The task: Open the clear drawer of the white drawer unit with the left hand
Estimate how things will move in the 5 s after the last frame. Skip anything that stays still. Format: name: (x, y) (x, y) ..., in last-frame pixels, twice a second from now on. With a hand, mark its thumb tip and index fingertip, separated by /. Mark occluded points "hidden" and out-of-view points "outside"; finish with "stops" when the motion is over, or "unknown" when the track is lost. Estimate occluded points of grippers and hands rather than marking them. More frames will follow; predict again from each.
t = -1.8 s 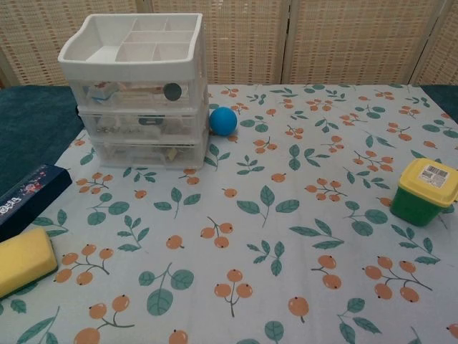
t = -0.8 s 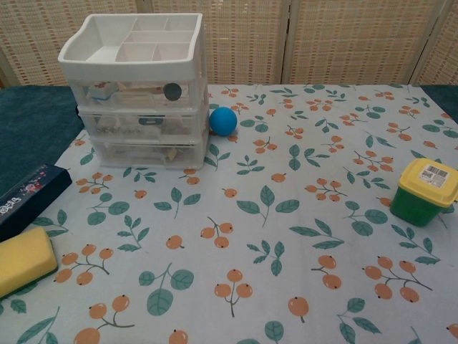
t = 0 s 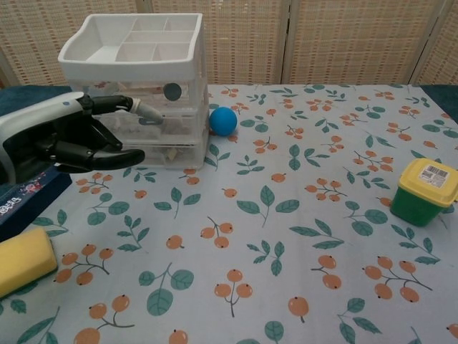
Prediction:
white and blue mahjong tile: (103, 90) (103, 90) (103, 90) (103, 90) (103, 90) (104, 89) (106, 88) (107, 89) (106, 91) (103, 96) (101, 99)
left robot hand: (143, 155)/(162, 120) (171, 145)/(173, 121) (177, 126)/(171, 120) (165, 108)/(156, 116) (155, 95)/(150, 108) (150, 85)/(152, 99) (148, 81)/(154, 96) (149, 82)/(156, 97) (148, 86)/(156, 99) (145, 93)/(154, 105) (140, 104)/(144, 116)

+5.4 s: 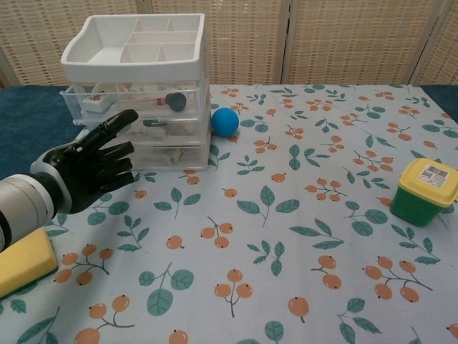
clear plastic drawer: (138, 92) (138, 92) (138, 92) (138, 92) (138, 92) (134, 97) (130, 102) (124, 112) (120, 119) stops
white and blue mahjong tile: (99, 102) (99, 102) (99, 102) (99, 102) (99, 102) (97, 105) (93, 110) (86, 118) (80, 126) (78, 129) (78, 129)
makeup brush: (152, 102) (151, 103) (152, 102) (152, 102) (152, 102) (146, 107) (143, 111) (134, 124) (133, 135) (133, 140) (133, 140)
left robot hand: (137, 114)/(135, 125) (113, 134)/(120, 120) (96, 128)/(109, 91) (116, 124)/(128, 81) (125, 133)/(138, 90) (123, 131)/(137, 106) (114, 135)/(131, 113) (107, 139)/(122, 121) (103, 143)/(118, 127) (95, 135)/(117, 113) (90, 79)/(116, 52)

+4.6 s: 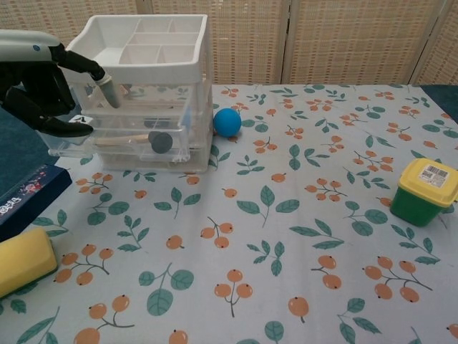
left robot hand: (92, 130)/(117, 107) (89, 67)/(115, 39) (94, 98)/(127, 74) (46, 125)/(95, 104) (22, 140)/(78, 122) (21, 146)/(74, 132) (23, 148)/(73, 135) (32, 142)/(81, 126) (29, 143)/(76, 128) (43, 141)/(89, 126) (43, 139)/(89, 124)

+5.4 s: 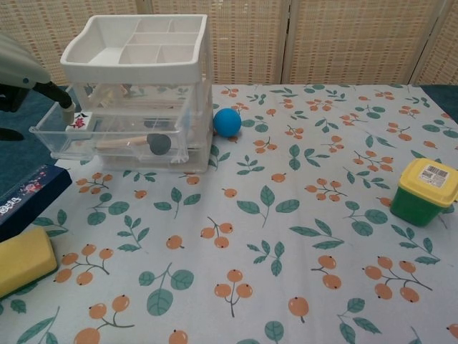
white and blue mahjong tile: (80, 125) (82, 129) (82, 131) (83, 131) (84, 130) (87, 129) (94, 126) (99, 123) stops
left robot hand: (23, 137)/(69, 124) (37, 143)/(81, 131) (43, 138)/(87, 124) (34, 139)/(78, 124) (28, 147)/(68, 133) (37, 149)/(75, 135) (51, 142)/(94, 126) (68, 120)/(112, 103) (94, 97)/(122, 83) (102, 111)/(126, 97) (93, 120)/(121, 100)

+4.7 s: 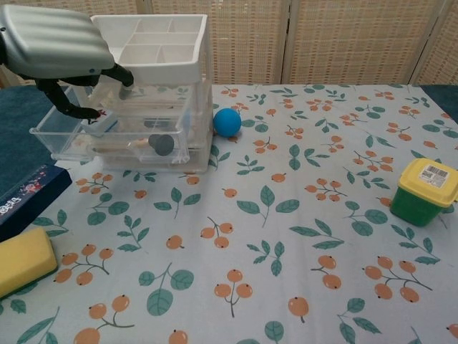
clear plastic drawer: (119, 126) (119, 126) (119, 126) (119, 126) (119, 126) (119, 126) (119, 126) (119, 125) (119, 125) (119, 125) (119, 112)
white and blue mahjong tile: (99, 123) (99, 123) (99, 123) (99, 123) (99, 122) (100, 121) (96, 112) (49, 96) (49, 135) (112, 193) (118, 194)
makeup brush: (135, 145) (135, 145) (135, 145) (135, 145) (135, 145) (135, 145) (135, 145) (135, 145) (135, 145) (135, 145) (137, 127)
left robot hand: (99, 115)/(123, 99) (88, 125)/(119, 101) (86, 131)/(118, 106) (86, 135)/(116, 111) (93, 134)/(115, 112) (96, 134)/(115, 111) (91, 125)/(109, 101) (46, 113)/(64, 83) (41, 154)/(67, 120) (99, 211)/(130, 181) (106, 208)/(134, 183)

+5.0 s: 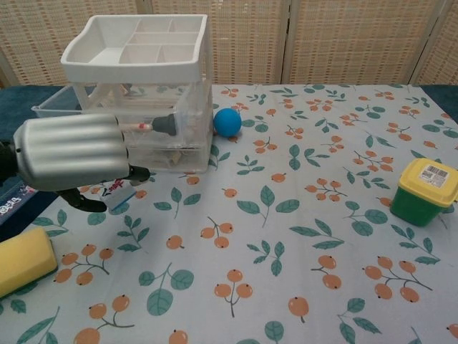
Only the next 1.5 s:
white and blue mahjong tile: (118, 194) (127, 198) stops
makeup brush: (137, 127) (136, 137) stops
left robot hand: (106, 208)/(134, 183) (84, 202)/(122, 171) (7, 171)/(35, 138) outside

